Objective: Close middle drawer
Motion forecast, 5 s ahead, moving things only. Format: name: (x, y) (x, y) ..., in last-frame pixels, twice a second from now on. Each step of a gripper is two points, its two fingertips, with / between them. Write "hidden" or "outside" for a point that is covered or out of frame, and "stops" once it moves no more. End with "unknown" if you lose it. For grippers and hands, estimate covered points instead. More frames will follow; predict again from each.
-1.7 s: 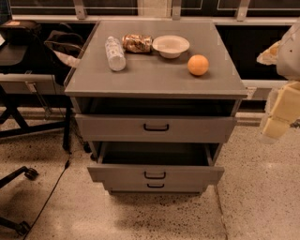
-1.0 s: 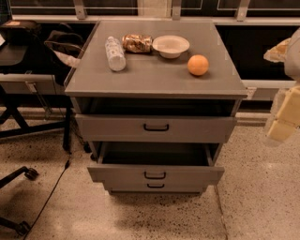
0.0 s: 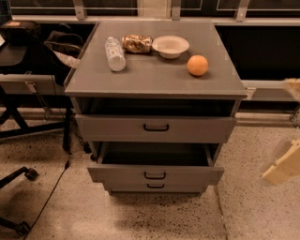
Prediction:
robot gripper: (284, 84)/(263, 181) (262, 100)/(247, 185) (245, 111)/(235, 190) (232, 120)/(223, 195) (227, 122)/(220, 196) (222, 135)/(215, 183) (214, 150)/(211, 172) (205, 165)/(206, 170) (199, 176)/(200, 180) (195, 182)/(197, 186) (195, 183)/(197, 187)

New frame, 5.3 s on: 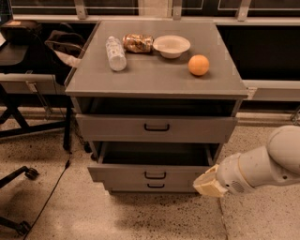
robot gripper: (194, 184)/(196, 188) (187, 189)/(190, 194) (179, 190)/(181, 194) (173, 189)/(175, 193) (173, 191)/(175, 195) (173, 194)/(175, 198) (175, 196)/(176, 199) (171, 189)/(172, 192) (167, 181)/(169, 184) (167, 177)/(168, 180) (168, 170)/(169, 173)

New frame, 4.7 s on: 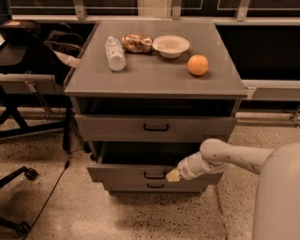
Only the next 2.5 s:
gray drawer with black handle: (156, 165) (155, 160) (155, 158) stops
robot gripper: (166, 176)/(168, 179) (168, 167)/(169, 171) (168, 162)/(169, 165) (167, 160)/(169, 163) (168, 161)/(169, 164) (163, 174)/(165, 177)

